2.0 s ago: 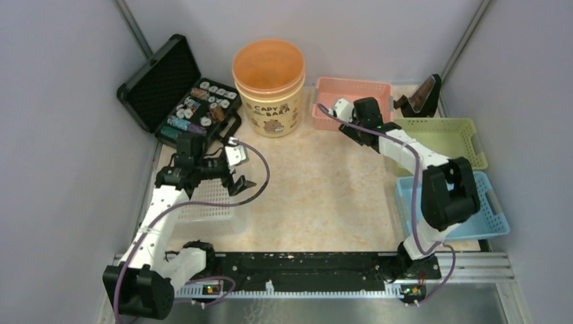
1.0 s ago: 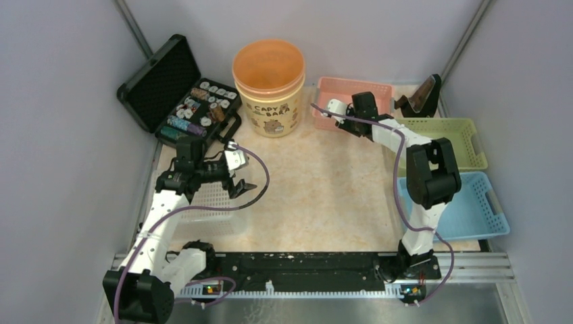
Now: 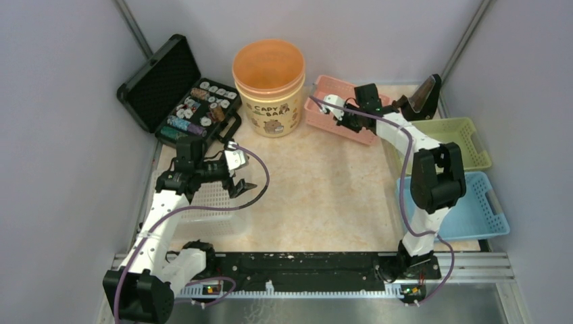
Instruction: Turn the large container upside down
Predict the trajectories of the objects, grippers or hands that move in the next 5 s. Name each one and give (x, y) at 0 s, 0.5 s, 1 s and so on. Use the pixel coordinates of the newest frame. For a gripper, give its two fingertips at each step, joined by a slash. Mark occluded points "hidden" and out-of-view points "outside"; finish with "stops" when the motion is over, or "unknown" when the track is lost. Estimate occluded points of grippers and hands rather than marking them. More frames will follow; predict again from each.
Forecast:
pink perforated basket: (347, 109) (347, 102) (346, 117) (340, 137) (330, 158) (326, 170) (330, 181) (332, 194) (330, 198) stops
robot's left gripper: (249, 159)/(257, 185) (250, 160)/(257, 185) (250, 160)/(257, 186) (251, 160)/(258, 186) (252, 160)/(258, 186) (255, 164)/(259, 191) (258, 153)/(261, 181) (275, 148)/(275, 169) (286, 166)/(284, 171) (287, 170)/(283, 185) (285, 182)/(283, 190)
robot's right gripper: (345, 123)/(346, 123) (346, 115)/(347, 114) (351, 127)/(351, 126) (346, 152)/(346, 151) (339, 166)/(339, 165) (338, 175)/(338, 174) (342, 185)/(342, 185) (342, 195)/(342, 194) (342, 197)/(342, 196) (340, 193)/(340, 193) (338, 188)/(338, 188)

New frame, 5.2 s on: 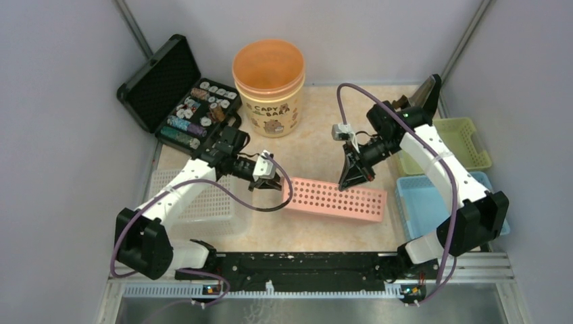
pink perforated basket: (334, 200) (331, 200) (335, 194) (335, 187) (330, 181) (323, 172) (324, 170) stops
robot's left gripper: (285, 186)/(285, 188) (286, 185)/(285, 187) (288, 184)/(288, 186) (290, 179)/(290, 181) (285, 176)/(286, 177) (281, 173)/(282, 173) stops
robot's right gripper: (338, 188)/(338, 188) (338, 184)/(338, 179) (340, 165)/(345, 149) (350, 143)/(367, 123) (358, 138)/(379, 120) (356, 149)/(376, 132) (355, 153)/(375, 136) (352, 158)/(370, 138) (350, 162)/(366, 141) stops

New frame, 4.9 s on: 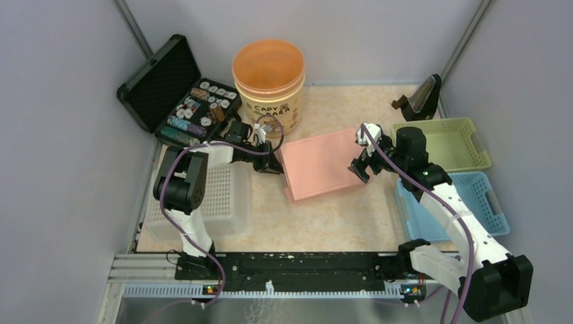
pink perforated basket: (322, 166) (322, 168) (326, 168) (326, 168) (326, 168) (325, 167) (332, 157) (340, 141) (346, 125) (346, 106) (351, 101)
robot's left gripper: (283, 172)/(284, 172) (277, 172)/(281, 171) (273, 169)/(285, 168) (265, 157)/(281, 161) (260, 160)/(272, 174) (253, 160)/(262, 176) (249, 159)/(259, 174) (249, 159)/(258, 174) (247, 158)/(256, 173) stops
robot's right gripper: (349, 166)/(363, 145) (348, 168)/(362, 146) (347, 172)/(360, 148) (336, 187)/(343, 160) (326, 195)/(331, 168) (328, 192)/(336, 166) (333, 179)/(343, 157) (342, 168)/(354, 147) (345, 146)/(355, 125) (345, 127)/(354, 105) (356, 122)/(364, 100)

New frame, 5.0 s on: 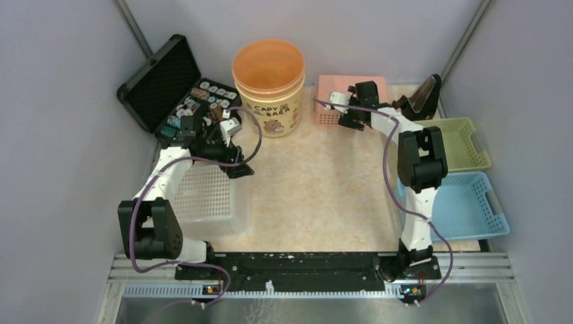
green perforated basket: (441, 145) (441, 145) (441, 145) (441, 145) (440, 145) (438, 144) (434, 140) (421, 125) (387, 126) (354, 135) (346, 144)
robot's right gripper: (357, 122)/(364, 99) (365, 110)/(381, 88) (380, 141)/(403, 126) (386, 147)/(410, 137) (387, 155)/(402, 149) (393, 154)/(396, 153) (395, 147)/(397, 146) (394, 126)/(397, 126) (366, 126)/(368, 125) (349, 126)/(350, 126) (348, 131)/(348, 132)

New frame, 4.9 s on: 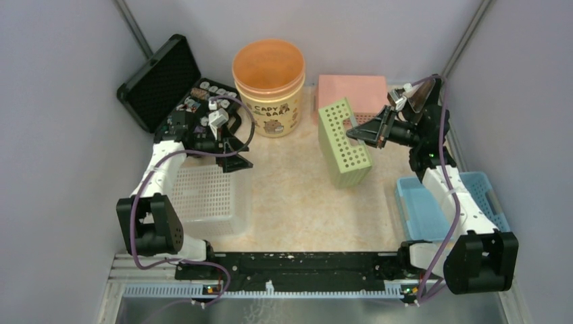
green perforated basket: (345, 143) (356, 151) (353, 151) (348, 154) (345, 161) (342, 175) (338, 187) (338, 188) (338, 189) (340, 189) (345, 186)
robot's left gripper: (249, 149)/(253, 164) (251, 148)/(254, 164) (268, 155)/(268, 171) (295, 155)/(292, 173) (303, 163)/(295, 182) (302, 143)/(294, 169) (307, 123)/(303, 151) (317, 134)/(310, 153) (322, 149)/(319, 156) (319, 155)/(319, 155) (319, 155)/(319, 155)
robot's right gripper: (348, 131)/(348, 132) (359, 134)/(359, 135) (358, 137)/(359, 138) (348, 147)/(348, 148) (343, 153)/(343, 154) (339, 164)/(339, 165) (338, 181)/(338, 181) (338, 183)/(338, 183) (338, 182)/(337, 182) (336, 175)/(336, 175) (340, 166)/(342, 161)

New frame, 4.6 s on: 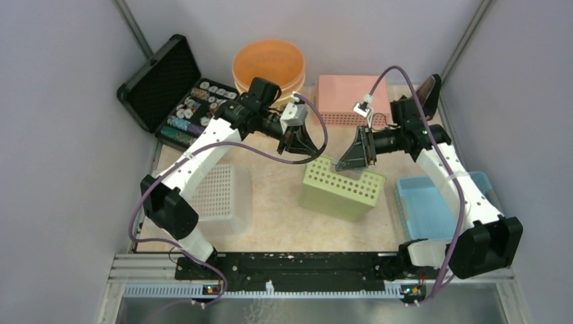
green perforated basket: (342, 189) (346, 184) (346, 183) (345, 182) (342, 180) (339, 174) (342, 162) stops
robot's left gripper: (319, 155)/(319, 155) (320, 153)/(320, 153) (321, 151)/(321, 151) (321, 149)/(321, 149) (317, 137)/(311, 158) (280, 118)/(279, 142) (273, 129)/(274, 153) (273, 136)/(274, 159) (276, 154)/(278, 176) (283, 161)/(289, 179) (290, 165)/(298, 182)
robot's right gripper: (335, 168)/(336, 166) (343, 163)/(346, 157) (353, 163)/(356, 156) (349, 162)/(350, 159) (347, 162)/(348, 158) (339, 157)/(340, 154) (355, 132)/(357, 131) (367, 141)/(370, 141) (375, 144)/(377, 143) (374, 146)/(376, 146) (375, 150)/(377, 151)

